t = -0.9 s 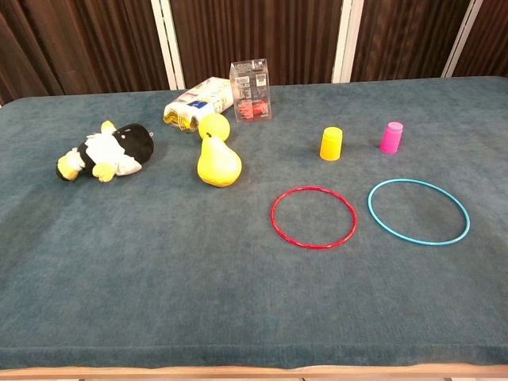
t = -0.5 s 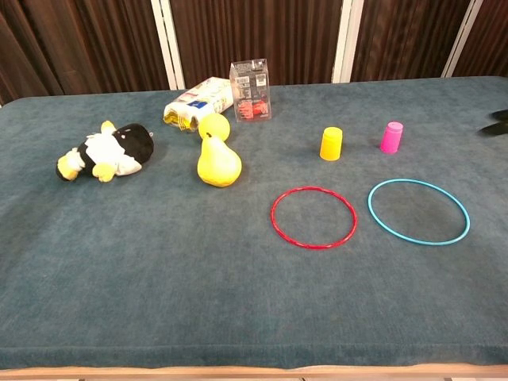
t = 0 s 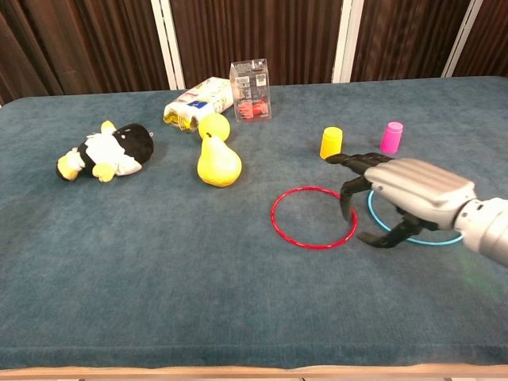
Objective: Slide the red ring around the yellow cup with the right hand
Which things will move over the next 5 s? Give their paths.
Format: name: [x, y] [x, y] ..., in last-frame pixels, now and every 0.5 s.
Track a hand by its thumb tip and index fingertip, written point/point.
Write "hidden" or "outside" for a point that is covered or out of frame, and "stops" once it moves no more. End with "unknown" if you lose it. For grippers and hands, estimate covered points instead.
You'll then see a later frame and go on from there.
red ring: [314, 217] [314, 217] [311, 217] [312, 214] [311, 213] [305, 206] [313, 157] [340, 131] [345, 147] [341, 159] [341, 160]
robot hand: [358, 236]/[348, 221] [340, 246]/[337, 240] [334, 244]/[332, 242] [332, 244]/[331, 242] [330, 243]/[329, 240] [326, 234]/[325, 232] [334, 187]/[331, 184] [357, 157]/[355, 154] [363, 159]/[349, 128] [390, 207]/[363, 167] [457, 257]/[438, 231]

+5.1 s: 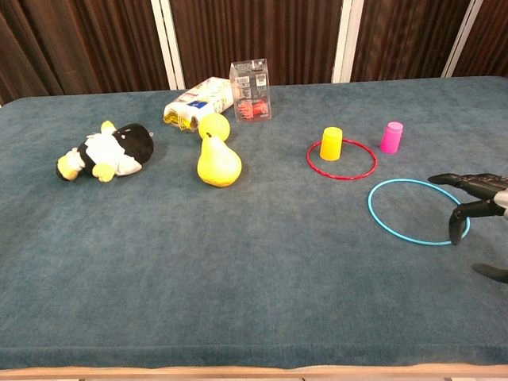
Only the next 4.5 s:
blue ring: [418, 212] [418, 212] [419, 213] [420, 213] [425, 209] [424, 208] [416, 184] [412, 136] [419, 115] [416, 135]
robot hand: [472, 267]/[455, 244] [468, 239]/[460, 230] [464, 242]/[459, 237] [460, 241]/[457, 239] [457, 241]/[454, 239] [453, 240]/[450, 237] [448, 213]/[445, 210] [443, 163]/[441, 160] [441, 135]/[439, 132] [435, 151]/[433, 148]

